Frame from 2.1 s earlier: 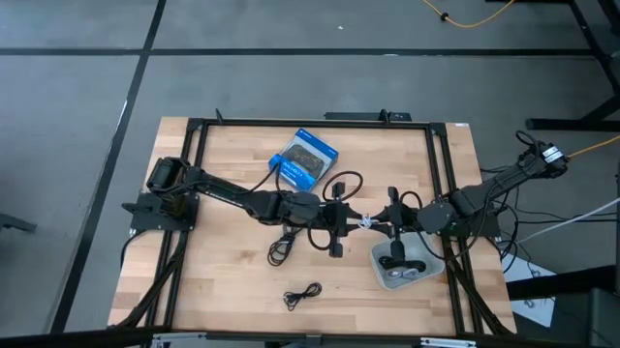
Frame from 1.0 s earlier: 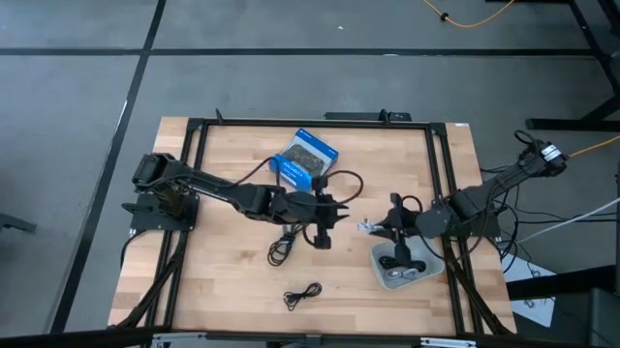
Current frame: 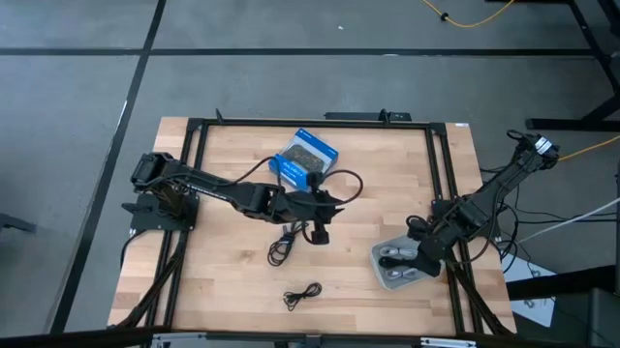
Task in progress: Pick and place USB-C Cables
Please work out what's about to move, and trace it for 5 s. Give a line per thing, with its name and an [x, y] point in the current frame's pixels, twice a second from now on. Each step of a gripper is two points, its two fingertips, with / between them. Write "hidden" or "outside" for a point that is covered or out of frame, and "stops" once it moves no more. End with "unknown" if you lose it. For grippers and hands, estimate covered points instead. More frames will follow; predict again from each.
thick black coiled cable: [284, 246] [284, 246] [284, 246] [284, 246] [284, 246] [284, 246] [292, 240] [314, 224] [336, 222] [358, 228] [373, 238]
robot's left gripper: [344, 201]/[344, 206] [315, 208]/[316, 213] [286, 239]/[287, 243] [292, 240]/[294, 245] [285, 241]/[289, 250] [274, 235]/[279, 243] [273, 243]/[276, 251] [289, 228]/[289, 229] [328, 228]/[328, 229] [344, 231]/[344, 231] [348, 225]/[349, 232]
robot's right gripper: [416, 260]/[419, 251] [400, 284]/[393, 273] [372, 245]/[370, 232] [372, 244]/[370, 231] [373, 244]/[371, 232] [374, 244]/[372, 232] [374, 244]/[372, 232] [374, 244]/[372, 232] [367, 235]/[366, 222] [363, 236]/[361, 222] [362, 226]/[362, 225]

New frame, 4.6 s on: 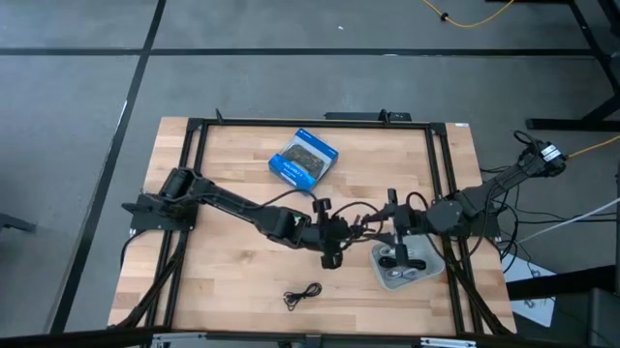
thick black coiled cable: [362, 229] [376, 240] [389, 252] [402, 263] [404, 265] stops
robot's left gripper: [347, 229]/[347, 230] [345, 224]/[346, 231] [321, 208]/[323, 215] [317, 199]/[319, 206] [317, 199]/[318, 205] [317, 196]/[319, 203] [318, 195]/[320, 202] [321, 241]/[321, 248] [312, 275]/[314, 281] [301, 283]/[303, 290] [295, 289]/[297, 296]
robot's right gripper: [362, 235]/[361, 222] [362, 226]/[362, 225] [395, 225]/[395, 224] [405, 244]/[405, 243] [407, 248]/[409, 245] [419, 263]/[421, 256] [434, 250]/[438, 244] [403, 220]/[407, 213] [405, 222]/[408, 216] [404, 224]/[407, 217] [406, 229]/[410, 223]

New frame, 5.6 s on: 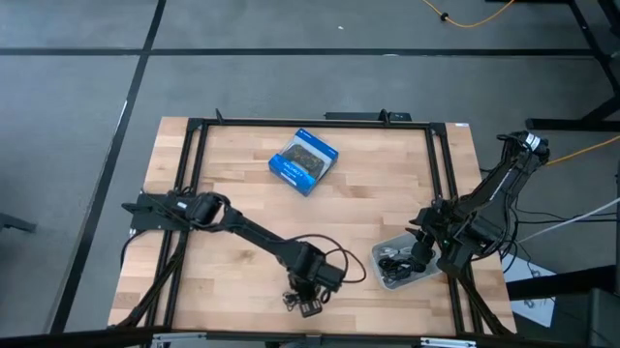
thin black coiled cable: [302, 296] [305, 289] [307, 281] [333, 261] [373, 232] [384, 225] [386, 224] [384, 228] [394, 244] [393, 251] [386, 253]
robot's left gripper: [300, 294]/[302, 300] [297, 298]/[299, 304] [300, 298]/[300, 298] [350, 250]/[350, 251] [371, 231]/[371, 231] [374, 224]/[374, 225] [373, 226]/[373, 226] [368, 220]/[368, 227] [342, 204]/[342, 211] [336, 200]/[337, 207] [335, 193]/[336, 200]
robot's right gripper: [407, 229]/[410, 223] [407, 230]/[411, 224] [408, 230]/[411, 224] [410, 227]/[413, 220] [396, 231]/[398, 225] [385, 233]/[388, 221] [379, 224]/[383, 215] [382, 222]/[382, 221] [406, 243]/[406, 242] [409, 249]/[411, 245] [432, 260]/[435, 254]

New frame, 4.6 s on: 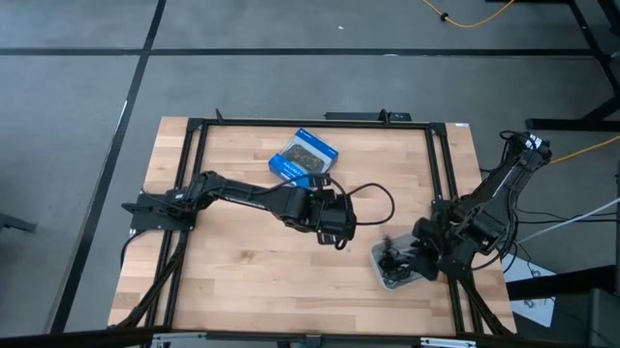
robot's left gripper: [335, 198]/[336, 205] [335, 194]/[336, 201] [343, 229]/[343, 236] [362, 246]/[362, 252] [393, 240]/[393, 247] [377, 234]/[376, 241] [390, 233]/[390, 239] [401, 243]/[400, 250] [372, 222]/[372, 229] [301, 209]/[303, 216] [252, 209]/[253, 216]
robot's right gripper: [410, 252]/[412, 246] [432, 260]/[436, 254] [415, 239]/[418, 234] [417, 203]/[423, 198] [416, 199]/[422, 194] [416, 199]/[422, 194] [415, 197]/[420, 192] [413, 194]/[418, 189] [415, 196]/[420, 191] [412, 206]/[417, 201] [410, 208]/[415, 203]

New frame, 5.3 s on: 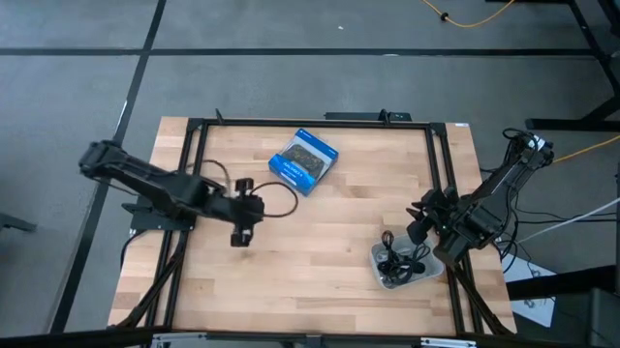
white coiled cable: [395, 254] [395, 254] [395, 254] [395, 254] [396, 257] [398, 263] stops
thick black coiled cable: [409, 264] [409, 264] [409, 264] [409, 264] [410, 266] [414, 273] [417, 276] stops
thin black coiled cable: [389, 249] [389, 249] [389, 249] [389, 249] [392, 254] [396, 261] [398, 264] [398, 264] [398, 264] [397, 265] [405, 266]
gray plastic tray: [407, 259] [407, 259] [407, 259] [407, 259] [408, 262] [412, 269] stops
tightly bundled black cable: [401, 267] [401, 267] [401, 267] [401, 267] [403, 270] [407, 277] stops
white coiled cable: [400, 276] [400, 276] [400, 276] [400, 276] [401, 279] [405, 286] stops
robot's left gripper: [264, 212]/[263, 218] [259, 209]/[258, 215] [252, 205]/[251, 212] stops
robot's right gripper: [407, 209]/[412, 205] [404, 207]/[409, 202] [403, 204]/[408, 199] [379, 215]/[383, 209] [378, 224]/[382, 219] [390, 243]/[391, 237] [396, 241]/[397, 235] [397, 252]/[398, 246] [394, 253]/[395, 246] [392, 250]/[393, 244] [393, 248]/[393, 248]

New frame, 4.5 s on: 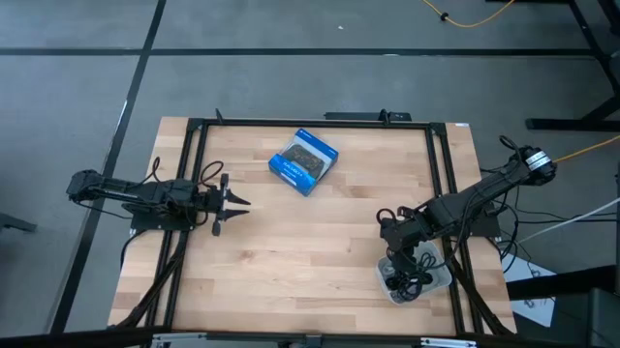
thin black coiled cable: [397, 265] [405, 266] [412, 267] [415, 270] [417, 272] [417, 272] [417, 272] hidden hidden hidden hidden
robot's left gripper: [251, 205]/[250, 211] [251, 205]/[250, 211] [251, 205]/[250, 211] [251, 205]/[250, 211] [251, 205]/[250, 211] [251, 205]/[250, 211] [251, 202]/[251, 208] [251, 199]/[251, 205] [251, 197]/[251, 203] [251, 190]/[251, 196] [251, 190]/[251, 196]
robot's right gripper: [392, 250]/[393, 244] [393, 248]/[393, 247] [416, 236]/[416, 236] [427, 259]/[427, 259] [420, 260]/[420, 260] [418, 258]/[417, 256] [416, 259]/[415, 257] [416, 262]/[414, 260] [409, 260]/[408, 258] stops

